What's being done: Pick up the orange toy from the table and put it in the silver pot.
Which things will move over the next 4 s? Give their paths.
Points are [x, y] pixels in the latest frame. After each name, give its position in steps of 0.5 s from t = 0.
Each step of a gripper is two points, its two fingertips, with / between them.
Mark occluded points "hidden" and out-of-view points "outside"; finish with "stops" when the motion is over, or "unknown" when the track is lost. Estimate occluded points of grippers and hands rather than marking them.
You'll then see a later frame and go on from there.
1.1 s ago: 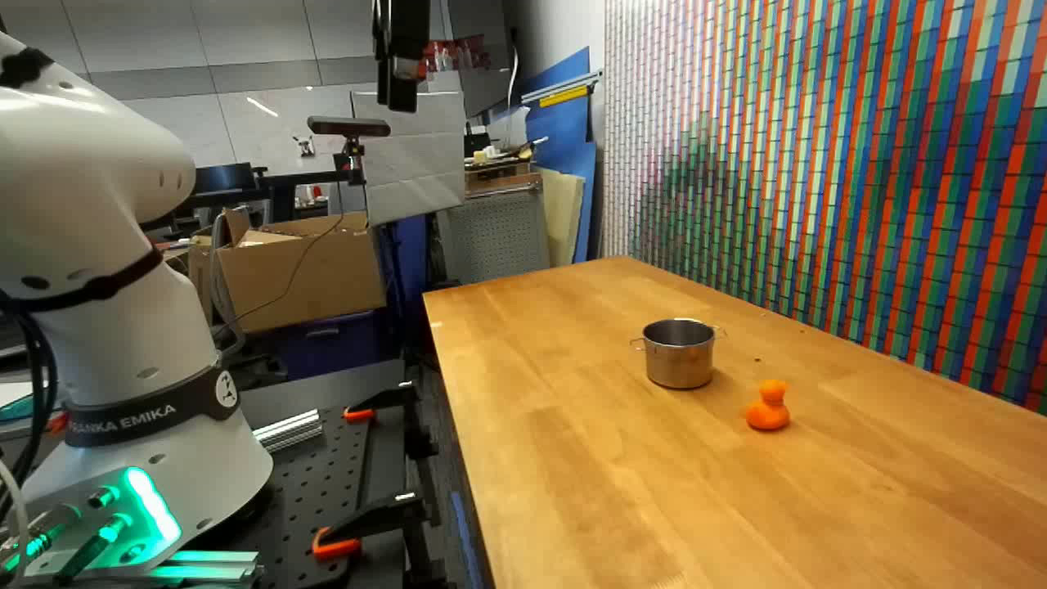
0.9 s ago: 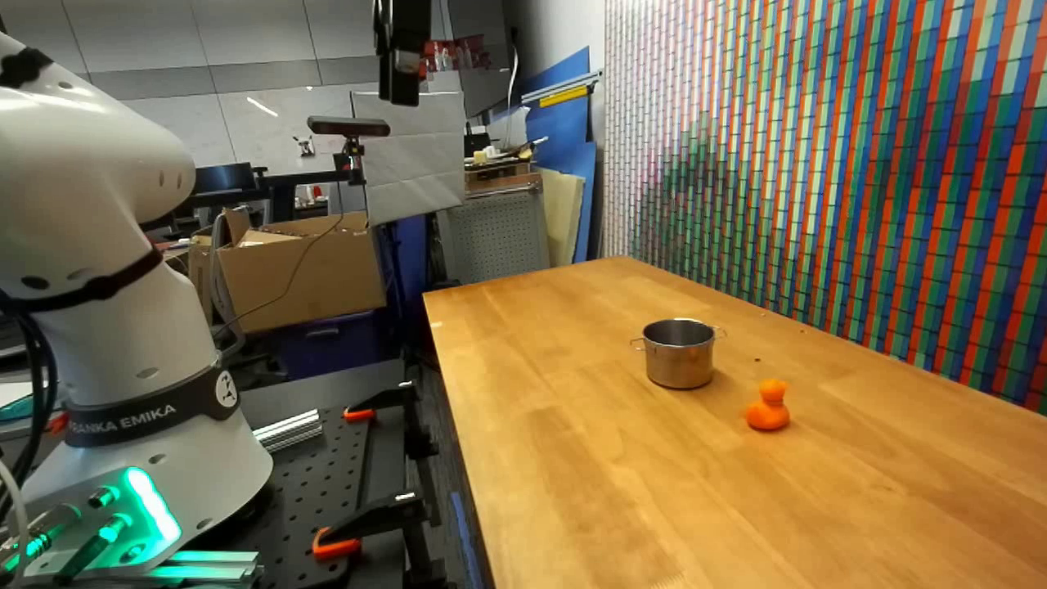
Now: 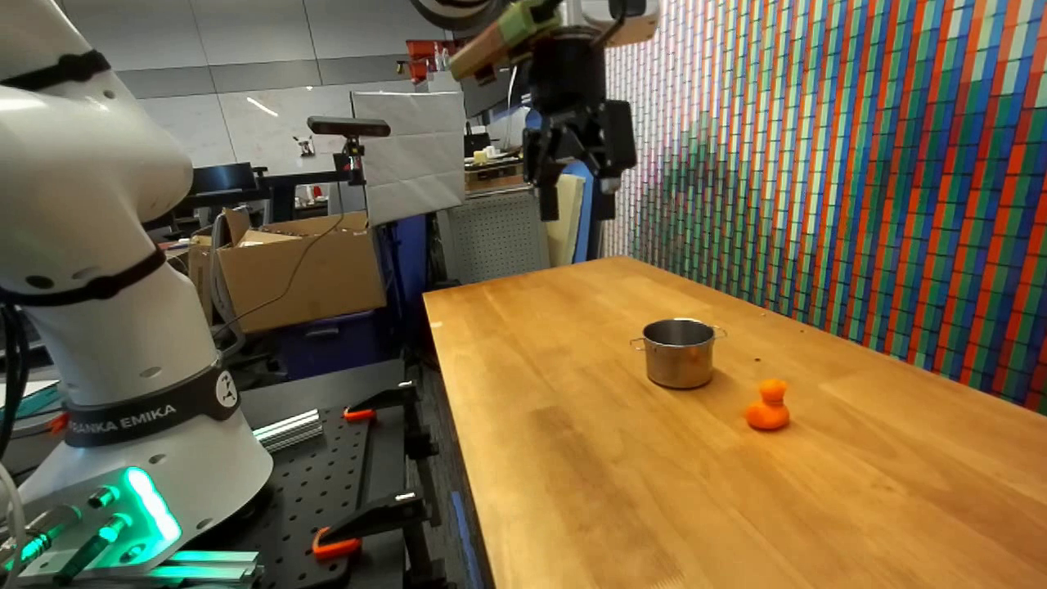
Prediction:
orange toy duck: [767, 407] [767, 407] [767, 407] [763, 402] [759, 396] [724, 347] [696, 283] hidden hidden
gripper: [605, 219]/[552, 221] [767, 305]/[691, 301] [812, 416]/[741, 390] [788, 420]/[743, 398] [784, 411]/[761, 401] [734, 351]/[719, 344] [710, 272]/[696, 267] [678, 287]/[660, 280] [721, 282]/[670, 268]

